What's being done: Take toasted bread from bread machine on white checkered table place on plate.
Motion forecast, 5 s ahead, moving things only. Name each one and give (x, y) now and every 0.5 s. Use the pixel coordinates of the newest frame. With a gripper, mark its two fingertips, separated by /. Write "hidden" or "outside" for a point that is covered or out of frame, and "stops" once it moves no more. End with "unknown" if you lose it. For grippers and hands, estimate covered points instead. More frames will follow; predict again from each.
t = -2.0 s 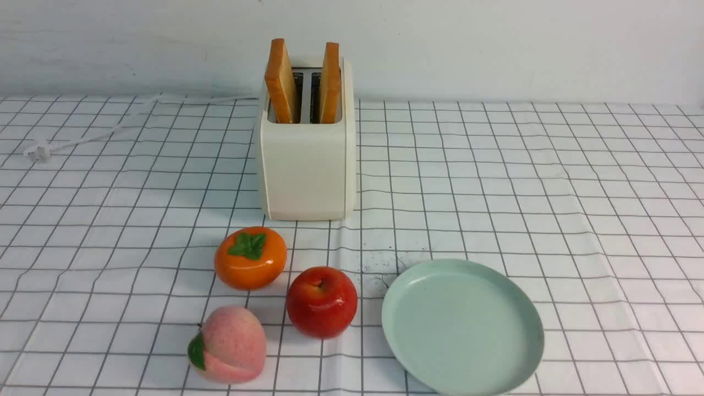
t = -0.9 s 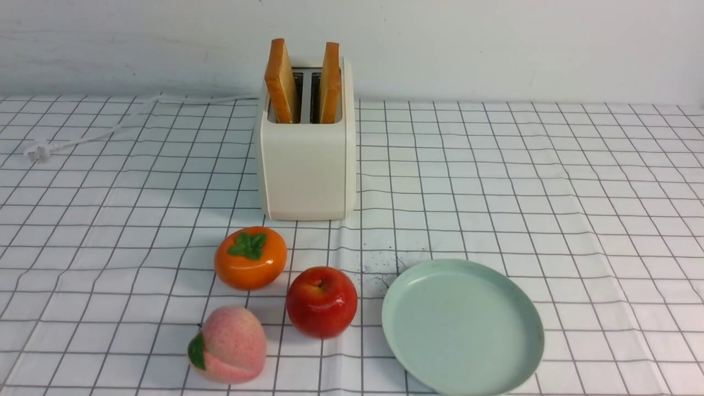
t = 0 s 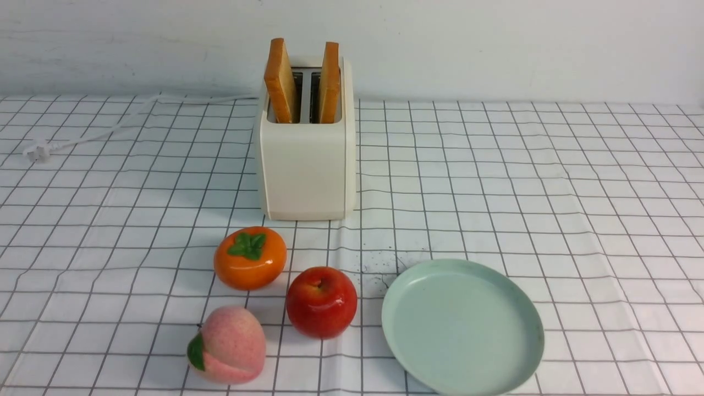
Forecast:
toasted bread slice: (282, 88) (282, 88) (282, 88) (282, 88) (282, 88) (282, 88) (282, 88) (282, 88) (282, 88) (284, 85) (282, 29)
robot's left gripper: outside outside (39, 261)/(39, 261) (78, 234)/(78, 233) (161, 204)/(161, 204) (267, 92)/(285, 91) (270, 52)/(308, 53) (252, 62)/(288, 59) (265, 78)/(299, 76) (277, 71)/(285, 70) outside
robot's right gripper: outside outside outside outside outside outside (703, 321)/outside (701, 330)/(703, 328) (701, 330)/(703, 327) (701, 330)/outside (703, 319)/outside

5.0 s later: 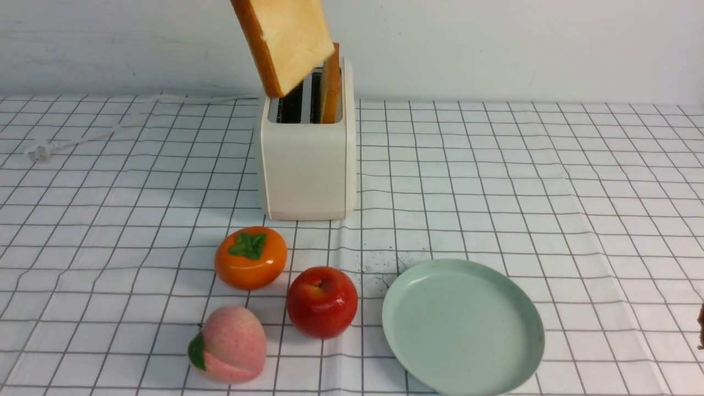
toasted bread slice: (282, 29) (459, 257) (487, 318) (474, 322) (463, 323) stops
toasted bread slice: (330, 89) (330, 89) (330, 89) (330, 89) hidden (330, 89) (330, 89) (330, 89) (325, 87) (317, 66) (397, 51)
robot's left gripper: outside (436, 205)/(446, 206) (474, 278)/(483, 277) (453, 278)/(493, 281) (436, 126)/(469, 139) (246, 151)/(246, 151) (16, 208)/(16, 208) (8, 221)/(8, 221) (10, 216)/(10, 216) (11, 214)/(11, 214) (11, 199)/(11, 199)
robot's right gripper: (703, 319)/outside (701, 326)/outside (696, 352)/(700, 348) (696, 353)/(700, 349) (695, 357)/(699, 353) (642, 281)/(646, 279) (432, 131)/(437, 129) (322, 74)/(358, 70) (311, 89)/(337, 86) (321, 62)/(328, 62) outside

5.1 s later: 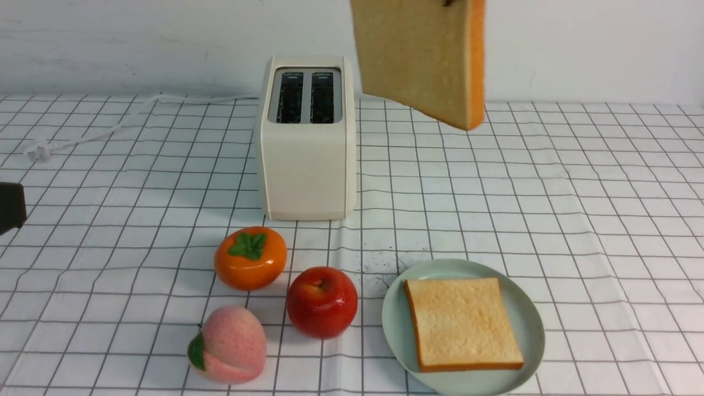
toasted bread slice: (418, 48) (607, 248) (526, 272) (445, 296) (449, 303) (454, 313) stops
robot's left gripper: (11, 199)/(11, 199) (14, 200)/(14, 200) (17, 188)/(18, 188) (70, 266)/(70, 266) (84, 355)/(84, 356) (1, 252)/(1, 252) (29, 320)/(29, 320) (29, 314)/(31, 315) stops
robot's right gripper: outside (615, 199)/(627, 196) (484, 255)/(490, 256) (470, 262)/(475, 265) (484, 272)/(504, 275) (615, 217)/(629, 218) outside outside outside outside outside

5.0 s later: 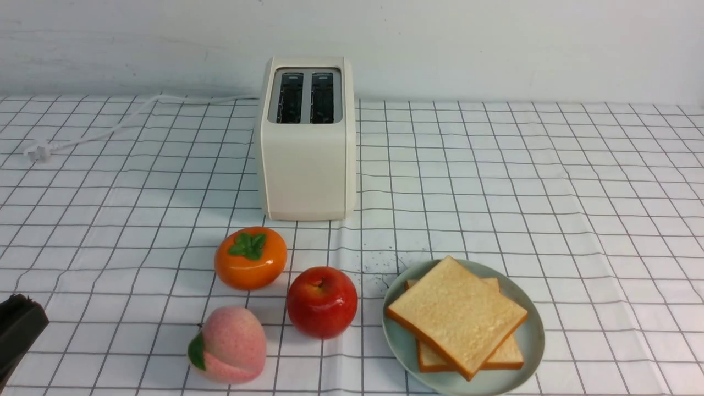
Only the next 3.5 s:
robot's left gripper: (27, 312)/(34, 317) (26, 312)/(35, 318) (54, 324)/(54, 324) outside outside stops

